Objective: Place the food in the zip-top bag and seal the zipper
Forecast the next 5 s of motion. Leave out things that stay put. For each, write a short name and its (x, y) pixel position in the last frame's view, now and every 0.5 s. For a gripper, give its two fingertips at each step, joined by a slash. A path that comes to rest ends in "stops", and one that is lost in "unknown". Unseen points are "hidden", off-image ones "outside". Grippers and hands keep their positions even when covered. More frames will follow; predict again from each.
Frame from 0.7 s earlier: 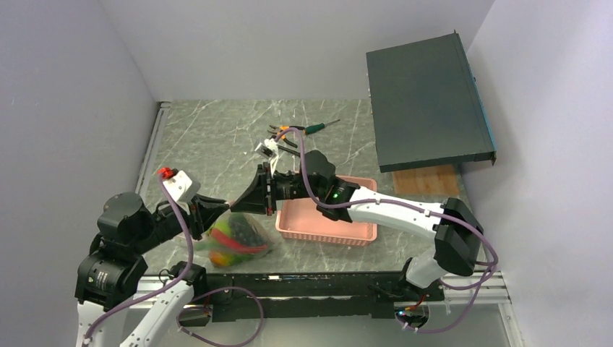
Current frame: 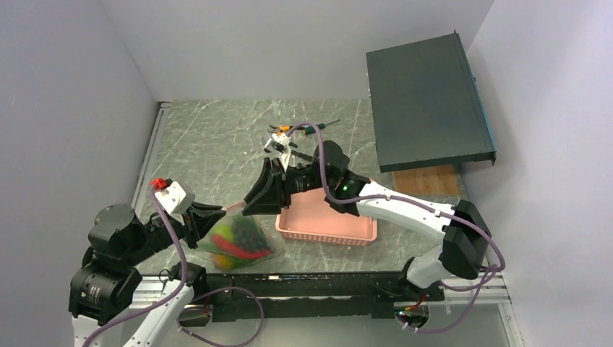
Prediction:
clear zip-top bag filled with toy fruit and vegetables: (236, 239) (235, 239) (235, 239) (232, 235) (238, 226) (238, 219) (235, 219) (217, 207) (211, 200) stops
robot's left gripper: (223, 208)/(224, 210) (223, 208)/(224, 210) (222, 208)/(223, 210) (209, 213)/(211, 214) (198, 224)/(200, 225) (191, 232)/(192, 233) (175, 230)/(196, 240) (122, 228)/(158, 234) (140, 227)/(172, 231) (136, 219)/(168, 223) (117, 203)/(150, 209)
robot's right gripper: (242, 212)/(241, 205) (237, 214)/(235, 208) (232, 206)/(232, 206) (242, 189)/(242, 189) (251, 174)/(251, 174) (256, 166)/(256, 166) (248, 170)/(248, 170) (222, 158)/(222, 158) (218, 164)/(229, 160) (250, 154)/(278, 136) (380, 142)/(411, 126)

